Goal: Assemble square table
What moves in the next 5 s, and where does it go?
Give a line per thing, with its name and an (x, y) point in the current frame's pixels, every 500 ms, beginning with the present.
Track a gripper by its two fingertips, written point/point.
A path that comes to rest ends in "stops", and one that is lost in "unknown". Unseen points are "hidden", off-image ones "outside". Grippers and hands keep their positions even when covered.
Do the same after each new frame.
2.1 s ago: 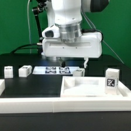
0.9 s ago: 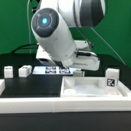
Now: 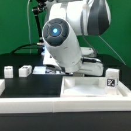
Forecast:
white table leg: (79, 73) (77, 73) (75, 72) (71, 69) (66, 65) (65, 62) (62, 63) (57, 64) (58, 66) (62, 69) (65, 71)
gripper: (69, 73)/(86, 75) (73, 74)/(81, 75) (71, 72)/(79, 72) (64, 65)/(72, 65) (62, 64)/(70, 63) (59, 60)/(68, 59) (56, 60)/(66, 59) (51, 57)/(62, 56) (52, 57)/(63, 57) (56, 61)/(67, 61) (65, 64)/(76, 63)

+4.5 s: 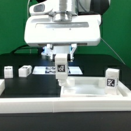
white table leg: (62, 69) (65, 71) (67, 73) (70, 75) (71, 78) (71, 78) (69, 79) stops
white square tabletop: (90, 88) (90, 88) (90, 88) (90, 88) (88, 87) (86, 87) stops
white table leg: (112, 81) (112, 81) (112, 81) (112, 81) (112, 80) (111, 80) stops
gripper: (56, 61)/(67, 61) (65, 64)/(76, 63) (65, 65)/(76, 65) (64, 68)/(75, 68) (65, 71)/(76, 71) (67, 71)/(78, 71) (62, 72)/(82, 73) (59, 71)/(84, 72) (58, 64)/(83, 64) (58, 68)/(82, 66) (55, 70)/(80, 68)

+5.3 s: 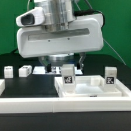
white table leg: (69, 79) (66, 79) (67, 78) (69, 79) (72, 79) (74, 80) stops
white square tabletop: (86, 87) (86, 87) (86, 88) (88, 88) (90, 88) (92, 89) stops
white table leg: (110, 79) (109, 80) (110, 80) (112, 80) (115, 81) (117, 82) stops
gripper: (51, 71)/(77, 69) (59, 71)/(70, 70) (59, 71)/(70, 70) (62, 71)/(71, 72) (67, 70)/(72, 73) (70, 69)/(70, 73) (71, 69)/(69, 73) (69, 69)/(74, 76) (65, 70)/(80, 75) (63, 71)/(84, 74) (61, 73)/(85, 74)

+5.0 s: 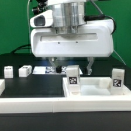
gripper: (61, 73)/(85, 74) (59, 74)/(85, 72) (66, 73)/(77, 73) (67, 73)/(77, 73) (69, 72)/(75, 75) (71, 72)/(72, 75) (75, 72)/(72, 75) (76, 71)/(71, 77) (73, 71)/(79, 77) (70, 72)/(84, 77) (66, 74)/(87, 77)

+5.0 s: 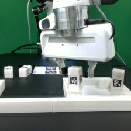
gripper: (66, 74)/(87, 77) (66, 75)/(87, 76) (70, 75)/(81, 76) (71, 75)/(80, 76) (75, 74)/(78, 77) (77, 75)/(75, 78) (77, 75)/(74, 78) (75, 73)/(79, 79) (71, 73)/(83, 78) (66, 74)/(86, 77) (63, 74)/(87, 76)

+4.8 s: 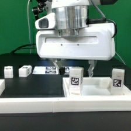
white table leg: (76, 81) (75, 81) (74, 81) (75, 81) (76, 81) (77, 81) (74, 81) stops
gripper: (64, 74)/(87, 76) (64, 75)/(85, 76) (69, 75)/(80, 76) (70, 75)/(79, 77) (73, 75)/(78, 77) (78, 75)/(77, 78) (75, 75)/(76, 80) (70, 75)/(80, 80) (66, 74)/(85, 79) (63, 75)/(87, 78) (64, 76)/(83, 77)

